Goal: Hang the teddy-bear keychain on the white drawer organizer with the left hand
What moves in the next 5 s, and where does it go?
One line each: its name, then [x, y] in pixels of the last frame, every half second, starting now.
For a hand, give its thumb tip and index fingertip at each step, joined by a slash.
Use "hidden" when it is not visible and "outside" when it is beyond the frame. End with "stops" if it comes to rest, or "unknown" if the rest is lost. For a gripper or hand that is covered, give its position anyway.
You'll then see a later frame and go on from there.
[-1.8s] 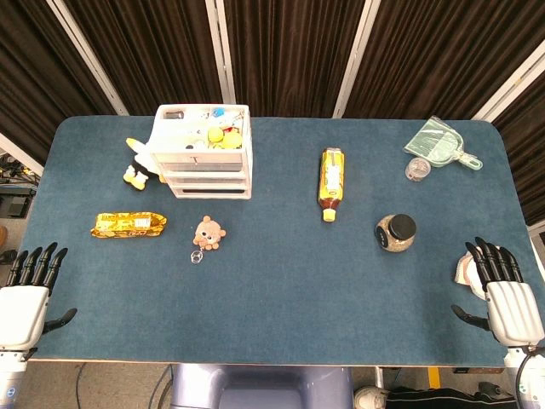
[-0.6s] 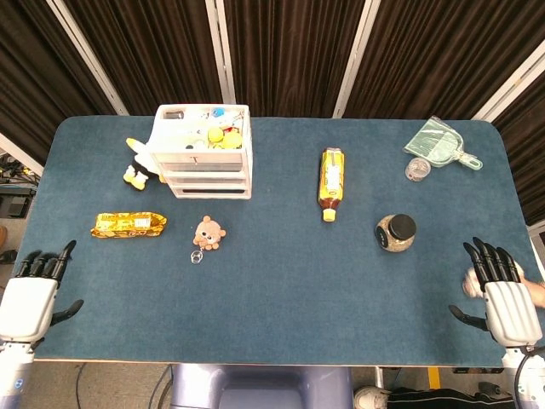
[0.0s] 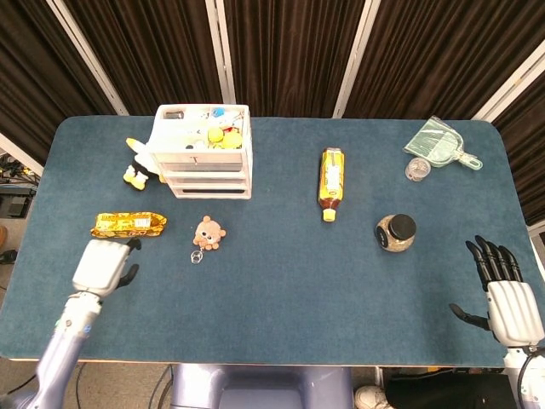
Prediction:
brown teddy-bear keychain: [208, 236] [208, 236] [208, 236] [208, 236] [208, 236] [209, 233] [212, 227] [213, 215] [211, 201] [201, 187] [196, 181]
left robot hand: [137, 266]/[140, 246] [172, 266]/[175, 243] [192, 264]/[196, 247] [198, 262]/[201, 252] [198, 259]/[201, 251] [199, 250]/[202, 241] [204, 231]/[209, 219] [211, 207]/[216, 197] [211, 186]/[216, 177] [201, 167]/[204, 158] [197, 160]/[199, 151]

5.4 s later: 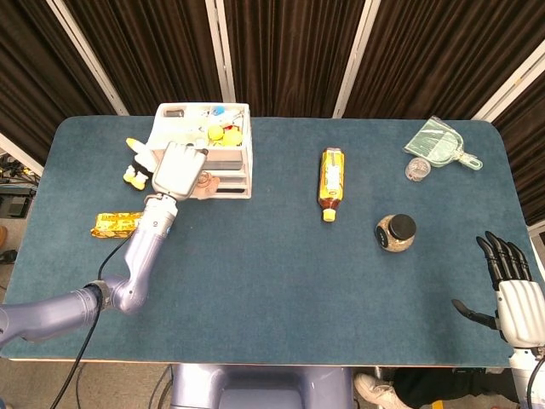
left robot hand: [203, 160]/[206, 152] [206, 158]/[210, 149] [205, 160]/[210, 152] [203, 161]/[208, 153] [203, 161]/[208, 153] [202, 161]/[207, 154] [200, 160]/[205, 149] [202, 159]/[207, 146] [206, 165]/[211, 144] [211, 172]/[215, 144] [166, 225]/[169, 187]

